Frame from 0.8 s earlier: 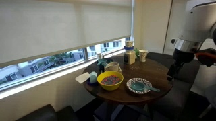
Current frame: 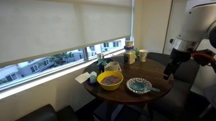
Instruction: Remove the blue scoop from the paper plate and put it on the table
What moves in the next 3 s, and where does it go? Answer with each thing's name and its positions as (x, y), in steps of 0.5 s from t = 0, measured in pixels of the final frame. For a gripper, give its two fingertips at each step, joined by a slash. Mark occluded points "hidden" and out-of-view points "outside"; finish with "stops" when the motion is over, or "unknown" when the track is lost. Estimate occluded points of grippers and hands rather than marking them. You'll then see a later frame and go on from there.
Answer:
blue scoop: (141, 87) (141, 87) (141, 87) (142, 83) (144, 75) (145, 72) (142, 70)
gripper: (173, 73)/(166, 79) (155, 73)/(148, 77) (145, 82)/(141, 84) (140, 86)/(140, 86) (147, 70)/(147, 70) (148, 72)/(147, 72) (148, 68)/(143, 68)

